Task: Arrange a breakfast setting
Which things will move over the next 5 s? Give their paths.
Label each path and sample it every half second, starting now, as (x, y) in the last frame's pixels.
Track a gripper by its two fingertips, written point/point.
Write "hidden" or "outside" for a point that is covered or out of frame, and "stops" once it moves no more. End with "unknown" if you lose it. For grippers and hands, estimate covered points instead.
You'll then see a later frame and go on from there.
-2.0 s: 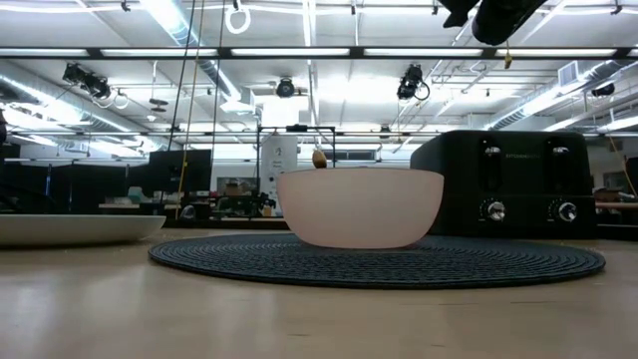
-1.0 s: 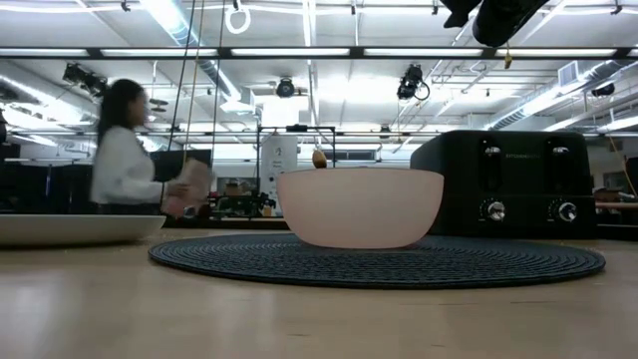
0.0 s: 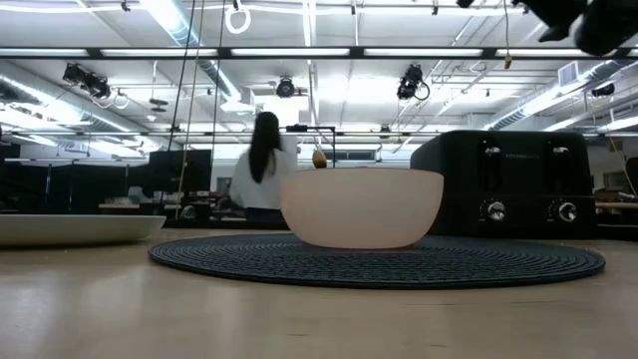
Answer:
orange and white cereal box: hidden (488, 0) (481, 0) (471, 4) (462, 23) (467, 36) (483, 50) (487, 62) (483, 66) (476, 67) (473, 67)
robot's left gripper: outside outside outside (246, 22)/outside (229, 78)/(262, 54) (258, 129)/(296, 116) (265, 130)/(302, 122) (276, 133)/(313, 121) (281, 134)/(317, 121) (282, 136)/(317, 124) (310, 118)/(344, 102)
robot's right gripper: outside outside outside outside outside/(512, 34) (547, 2)/(519, 37) (562, 2)/(533, 41) (565, 9)/(533, 49) (554, 16)/(525, 55) (535, 15)/(510, 54) (523, 11)/(495, 50)

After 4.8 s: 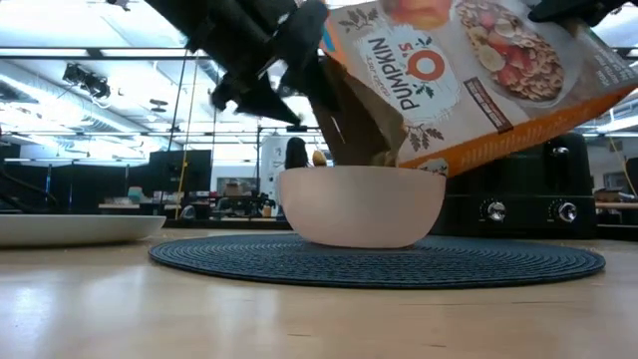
orange and white cereal box: (477, 70) (469, 64) (454, 52) (454, 47) (450, 51) (447, 53) (456, 48) (472, 41) (490, 20) (503, 2) (497, 24)
robot's left gripper: (303, 123)/(338, 108) (306, 119)/(339, 104) (315, 134)/(348, 122) (315, 133)/(345, 124) (325, 132)/(346, 131) (338, 136)/(357, 128) (337, 131)/(355, 121) (343, 118)/(363, 99) (331, 85)/(348, 58) (330, 56)/(348, 19) (370, 94)/(395, 73)
robot's right gripper: (525, 17)/(499, 56) (522, 7)/(495, 46) outside/(487, 37) outside/(485, 32) outside/(483, 31) outside/(483, 33) outside/(489, 34) outside/(506, 24) outside/(521, 10) outside outside/(536, 14)

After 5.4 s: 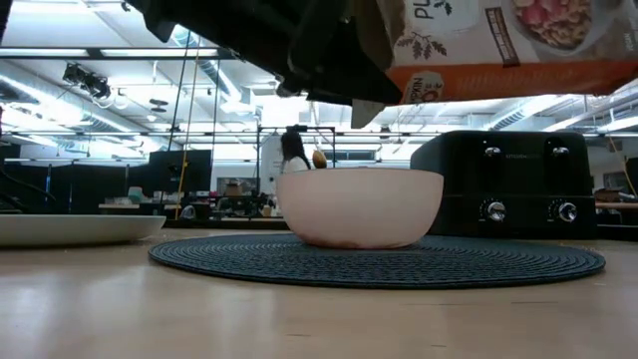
orange and white cereal box: (493, 22) (489, 23) (485, 25) (484, 27) (486, 42) (488, 48) (493, 37) (503, 0) (524, 0) hidden hidden
robot's left gripper: (378, 102)/(398, 97) (376, 98)/(382, 107) (377, 103)/(377, 103) (377, 98)/(377, 104) (368, 65)/(370, 87) (318, 59)/(327, 75) (285, 53)/(299, 50) (292, 59)/(307, 41) (334, 69)/(351, 44) outside outside
robot's right gripper: outside/(534, 11) outside/(532, 15) outside/(530, 17) outside/(527, 22) outside/(527, 31) outside/(529, 42) outside/(528, 34) outside outside outside outside

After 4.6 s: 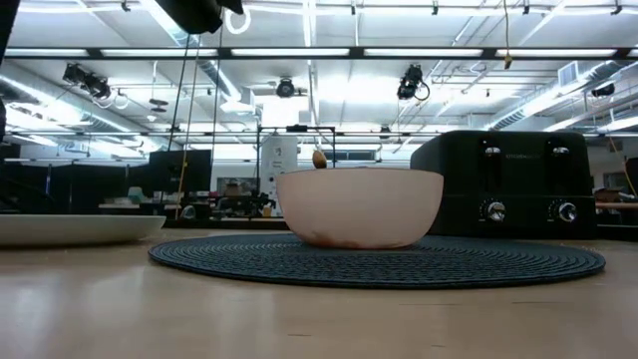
orange and white cereal box: hidden hidden hidden (409, 0) (402, 0) (377, 2) (344, 10) (296, 31) (243, 60) (203, 98) (164, 129)
robot's left gripper: outside outside outside outside outside outside outside (254, 8)/outside (200, 26)/(214, 21) (173, 85)/(194, 83) (140, 136)/(163, 136)

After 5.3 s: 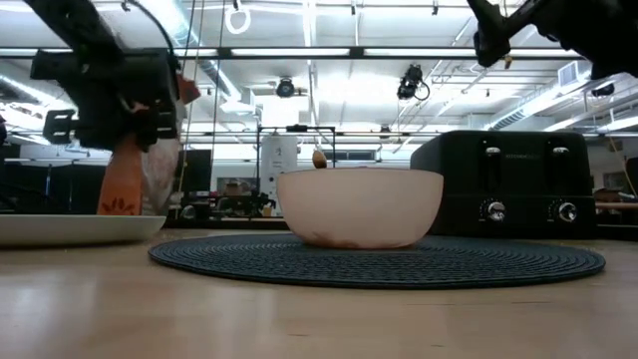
white plate: (50, 229) (50, 229) (50, 229) (50, 229) (50, 229) (50, 229) (50, 229) (50, 229) (53, 218) (69, 197) (148, 152)
robot's left gripper: (123, 149)/(147, 148) (108, 156)/(139, 154) (110, 153)/(148, 153) (111, 143)/(148, 142) (111, 156)/(148, 146) (95, 150)/(117, 112) (98, 107)/(106, 79) (65, 191)/(78, 198) (70, 241)/(79, 247) (82, 186)/(81, 186) (67, 136)/(62, 135)
robot's right gripper: outside outside/(475, 15) outside/(479, 10) outside/(475, 14) outside/(475, 15) outside/(456, 5) outside/(460, 10) outside/(466, 46) outside/(476, 41) outside/(475, 25) outside/(473, 23)

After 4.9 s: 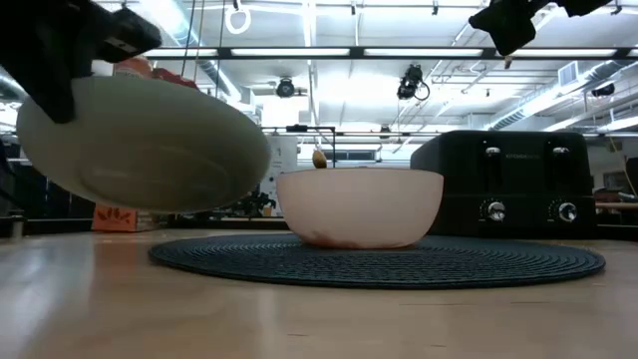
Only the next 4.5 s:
white plate: (144, 145) (178, 200) (184, 212) (177, 233) stops
pale pink bowl: (360, 206) (369, 206) (379, 206) stops
robot's left gripper: (76, 123)/(72, 123) (80, 201)/(75, 201) (81, 198)/(62, 200) (93, 130)/(68, 126) (234, 38)/(231, 30) (268, 22)/(270, 16) (289, 26)/(294, 21) (288, 27)/(293, 20) (288, 27)/(293, 20) (292, 29)/(297, 24)
robot's right gripper: outside/(473, 23) (513, 27)/(450, 55) (484, 131)/(419, 134) (494, 41)/(438, 63) (549, 2)/(503, 40) (489, 50)/(503, 58) (458, 107)/(486, 106) (458, 146)/(480, 143) (465, 151)/(479, 149) (462, 118)/(474, 117)

